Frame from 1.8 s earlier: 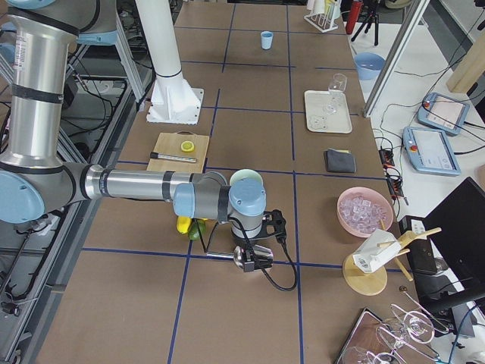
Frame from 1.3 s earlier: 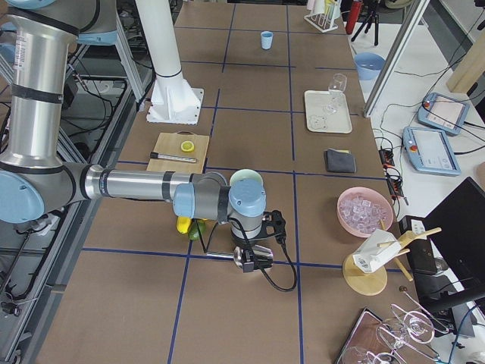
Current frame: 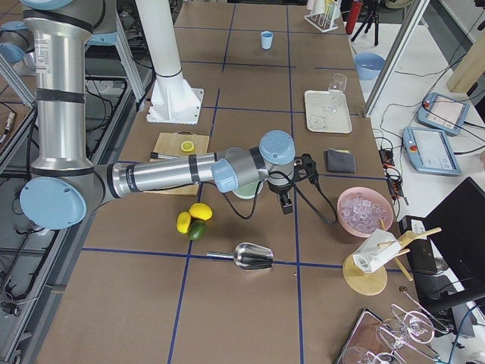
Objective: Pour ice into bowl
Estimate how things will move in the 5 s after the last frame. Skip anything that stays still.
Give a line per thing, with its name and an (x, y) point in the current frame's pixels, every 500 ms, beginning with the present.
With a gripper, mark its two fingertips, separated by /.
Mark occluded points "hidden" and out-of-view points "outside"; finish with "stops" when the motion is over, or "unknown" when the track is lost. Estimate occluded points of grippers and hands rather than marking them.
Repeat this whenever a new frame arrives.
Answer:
light green bowl: (246, 184) (246, 184) (246, 184) (246, 184) (247, 179) (247, 171) (254, 128) hidden hidden (264, 79) (263, 80)
robot's right gripper: (278, 183)/(287, 206) (269, 174)/(279, 193) (255, 180)/(264, 198) (250, 189)/(260, 207) (252, 196)/(257, 204) (255, 190)/(256, 191) (263, 143)/(263, 144) (263, 102)/(263, 103) (266, 87)/(266, 88) (263, 88)/(263, 88) (266, 83)/(266, 88)

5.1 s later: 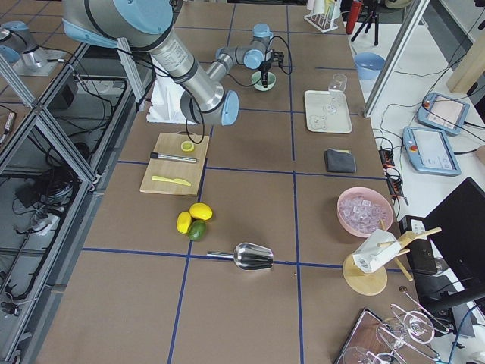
robot's left gripper: outside outside outside outside outside/(278, 3) (273, 12)/(269, 18) (263, 23)/(262, 30) (261, 31)/(260, 38) (262, 35)/(262, 42) (264, 40)/(264, 48) (264, 41)/(264, 49)
robot's right gripper: (268, 82)/(268, 87) (288, 84)/(291, 97) (309, 115)/(317, 131) (315, 170)/(330, 187) (301, 200)/(316, 221) (286, 209)/(300, 230) (282, 212)/(296, 235) stops

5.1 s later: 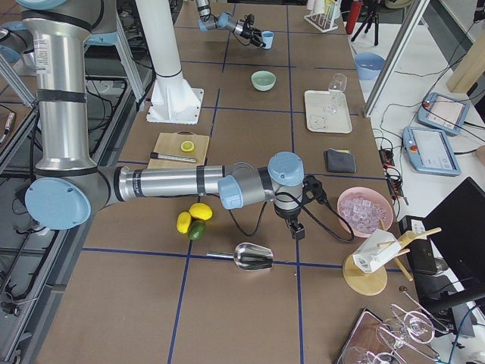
light blue cup: (267, 40) (267, 40) (268, 39) (269, 38) (270, 42) (270, 47) (271, 51) (272, 54) (274, 57) stops
robot's left gripper: (264, 41)/(264, 49) (265, 43)/(265, 49) (266, 43)/(266, 48) (268, 41)/(266, 48) (270, 48)/(266, 55) (272, 51)/(267, 59) (274, 50)/(269, 60) (277, 56)/(272, 66) stops
robot's right gripper: (283, 213)/(296, 236) (283, 213)/(296, 235) (284, 212)/(297, 235) (283, 214)/(296, 237) (276, 225)/(285, 250) (269, 232)/(276, 258) (265, 235)/(272, 261) stops

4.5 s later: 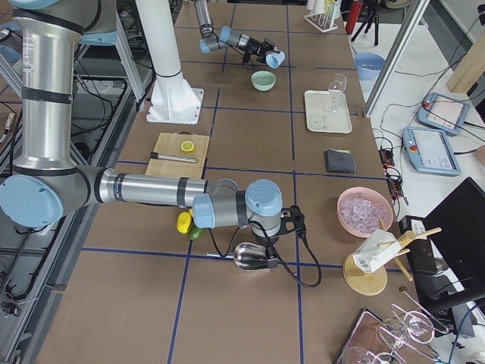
light blue cup: (275, 59) (274, 59) (273, 59) (273, 58) (272, 57) (270, 56) (267, 54) (265, 54) (265, 52) (266, 49) (267, 45)
robot's left gripper: (278, 57)/(274, 65) (277, 58)/(273, 64) (276, 57)/(273, 63) (276, 56)/(273, 61) (275, 55)/(273, 60) (274, 49)/(272, 56) (272, 49)/(268, 61) (269, 56)/(262, 65) (267, 58)/(261, 64) (265, 54)/(262, 58) (266, 45)/(264, 49)

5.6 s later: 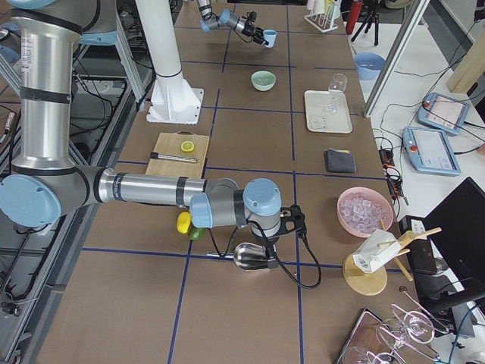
robot's left gripper: (267, 42)/(267, 47) (267, 43)/(266, 48) (267, 42)/(266, 49) (266, 40)/(265, 48) (269, 32)/(267, 39) (278, 16)/(275, 25) outside/(282, 3) outside outside outside outside
robot's right gripper: (266, 235)/(272, 262) (266, 235)/(272, 262) (266, 235)/(272, 262) (266, 235)/(273, 261) (267, 234)/(273, 261) (268, 233)/(275, 260) (272, 224)/(280, 250) (274, 212)/(284, 237) (277, 180)/(290, 201) (279, 135)/(289, 154) (272, 92)/(278, 110)

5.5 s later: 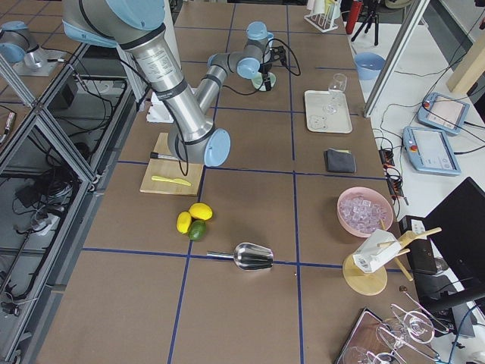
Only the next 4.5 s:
light green bowl: (263, 80) (263, 80) (263, 80) (262, 77) (266, 81) (274, 89) (280, 100) (268, 140) (259, 171) (255, 190)
robot's right gripper: (265, 76)/(268, 91) (265, 79)/(267, 90) (262, 85)/(263, 94) (262, 88)/(262, 89) (263, 81)/(263, 82) (273, 87)/(273, 87) (284, 105)/(284, 106) (279, 152)/(279, 153) (266, 187)/(266, 188) (265, 201)/(265, 201)

